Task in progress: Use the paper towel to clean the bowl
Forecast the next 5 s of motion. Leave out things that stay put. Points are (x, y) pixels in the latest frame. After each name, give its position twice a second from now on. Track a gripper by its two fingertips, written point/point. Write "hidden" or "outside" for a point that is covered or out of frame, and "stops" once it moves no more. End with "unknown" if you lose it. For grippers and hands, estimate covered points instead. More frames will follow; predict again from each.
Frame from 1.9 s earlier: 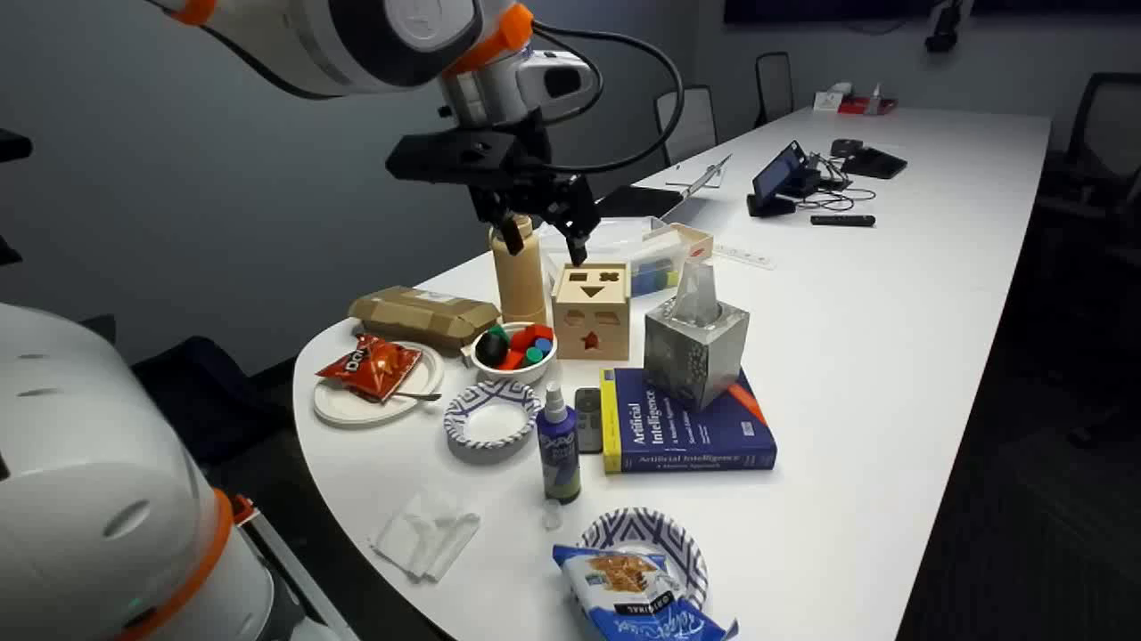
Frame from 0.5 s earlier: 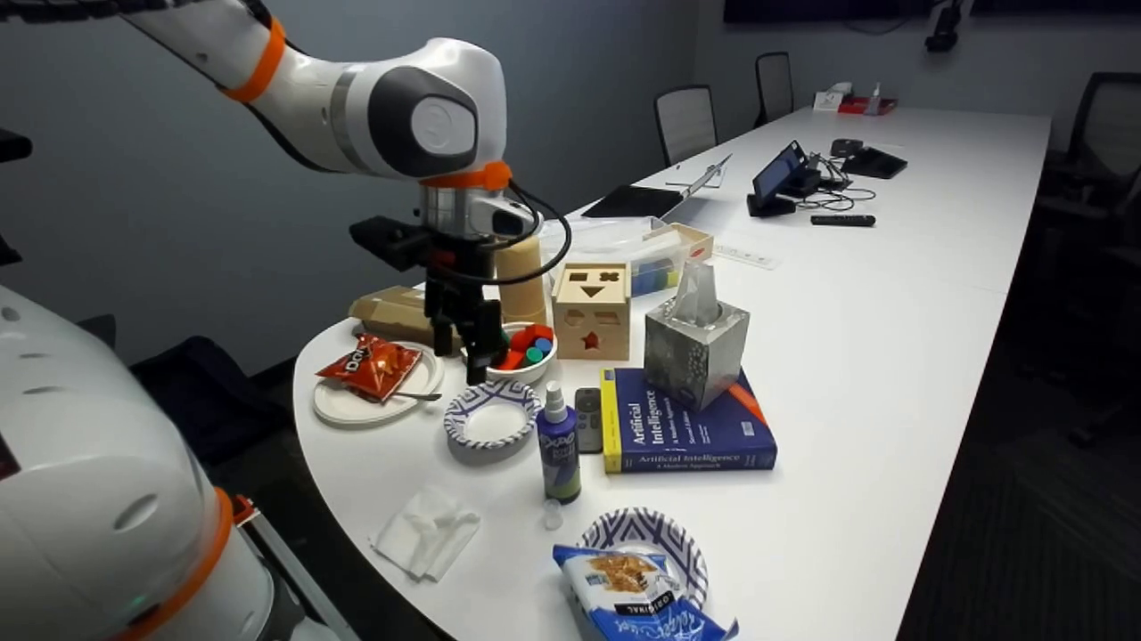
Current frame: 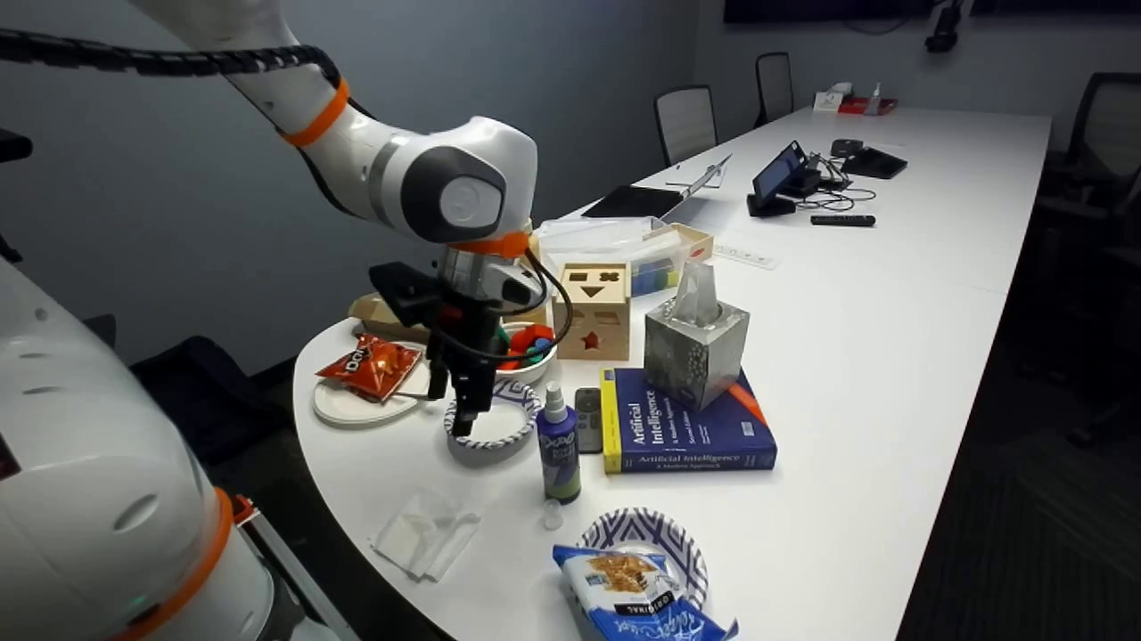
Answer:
white paper towel: (426, 536) (426, 536) (426, 536) (426, 536) (421, 537) (416, 532) (418, 520) (416, 473) (454, 410) (489, 398) (492, 411)
gripper: (461, 433)/(437, 399) (470, 469)/(447, 432) (469, 497)/(447, 459) (472, 523)/(451, 483) (465, 534)/(448, 501) (455, 523)/(451, 514) (453, 515)/(452, 513) (457, 460)/(456, 459) (481, 391)/(480, 390) (514, 371)/(514, 371) (508, 397)/(508, 396)

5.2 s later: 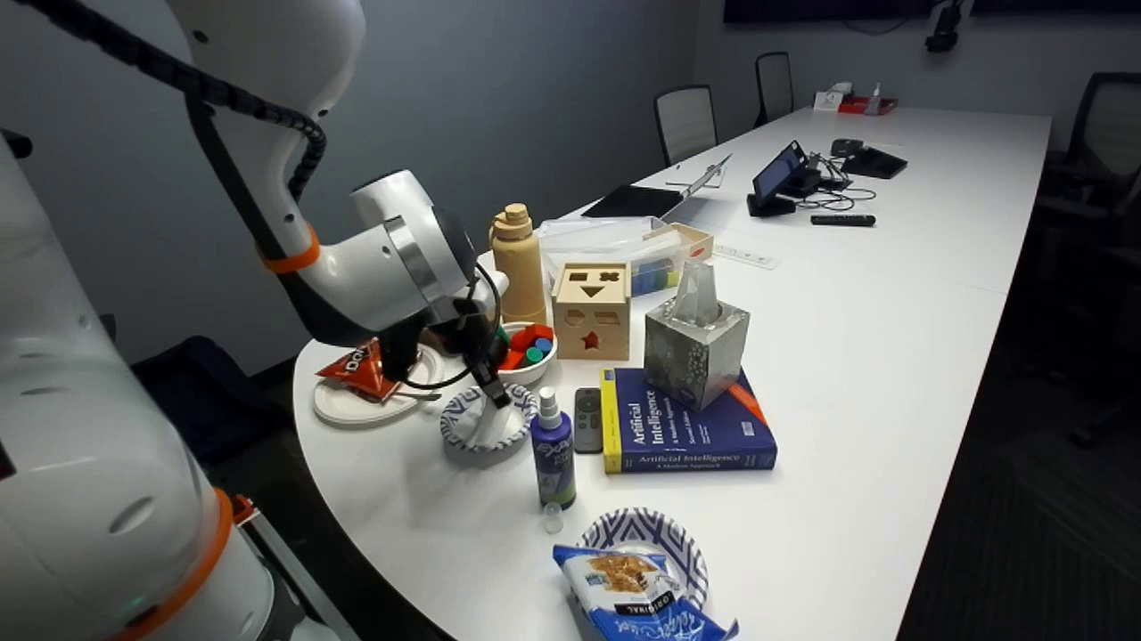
white paper towel: (490, 418) (490, 422) (490, 425) (486, 426) (469, 420) (463, 415) (463, 413) (452, 417) (446, 431) (461, 431) (474, 426)
blue patterned paper bowl: (488, 420) (487, 421) (485, 421) (478, 420) (459, 412) (455, 410) (456, 410) (448, 420) (446, 432) (457, 433) (460, 434)
gripper: (504, 402)/(503, 402) (497, 405)/(497, 404) (514, 395)/(514, 394) (526, 418)/(526, 417) (499, 417)/(499, 416) (499, 405)/(498, 404) (495, 401)/(495, 400) (478, 394)/(478, 393) (470, 430)/(470, 430) (511, 403)/(511, 402) (503, 409)/(503, 409)

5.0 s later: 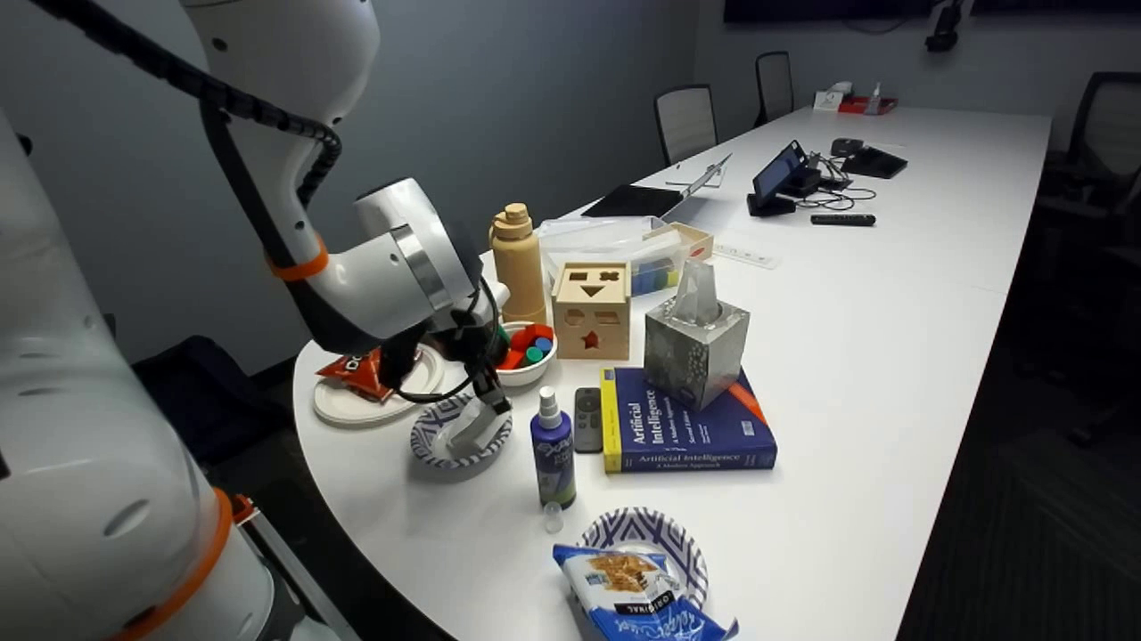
white paper towel: (474, 426) (463, 431) (471, 424) (461, 430) (449, 430) (446, 431) (447, 435) (450, 435) (465, 419) (480, 404) (483, 429)
gripper: (503, 409)/(503, 409) (487, 418)/(486, 418) (497, 405)/(497, 404) (491, 418)/(491, 418) (466, 420)/(466, 419) (491, 401)/(491, 401) (496, 415)/(495, 415) (469, 423)/(469, 422) (483, 395)/(483, 394) (513, 378)/(512, 377) (509, 395)/(509, 394)

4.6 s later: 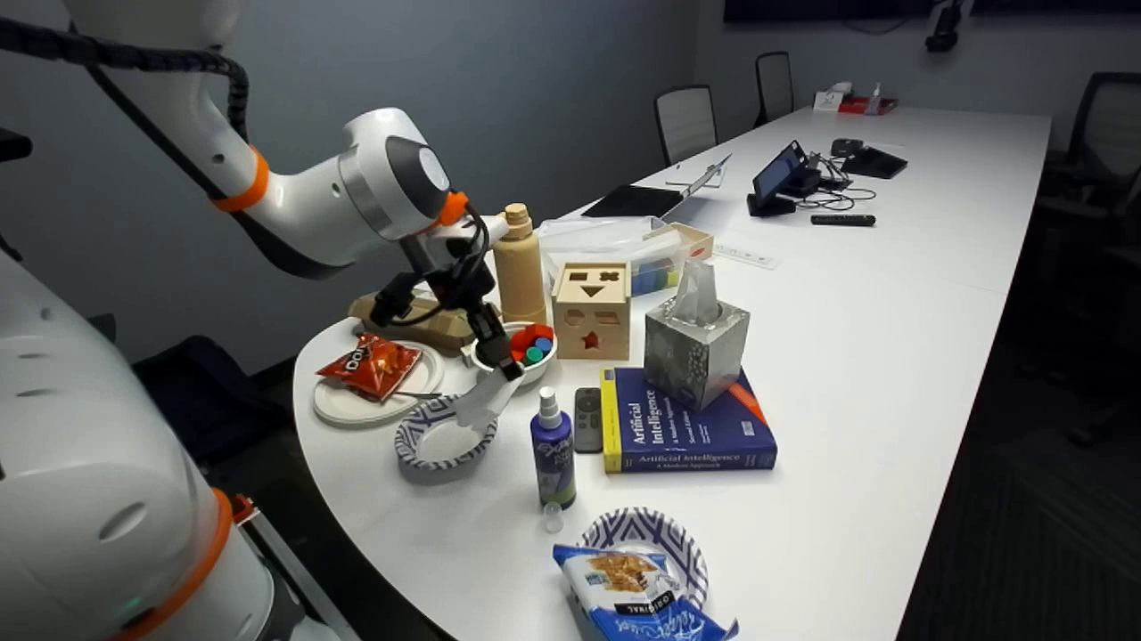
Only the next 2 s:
white paper towel: (483, 401) (483, 436) (482, 471) (483, 505) (508, 523)
gripper: (516, 376)/(516, 376) (507, 405)/(507, 404) (506, 457)/(506, 457) (507, 474)/(507, 470) (512, 454)/(508, 439)

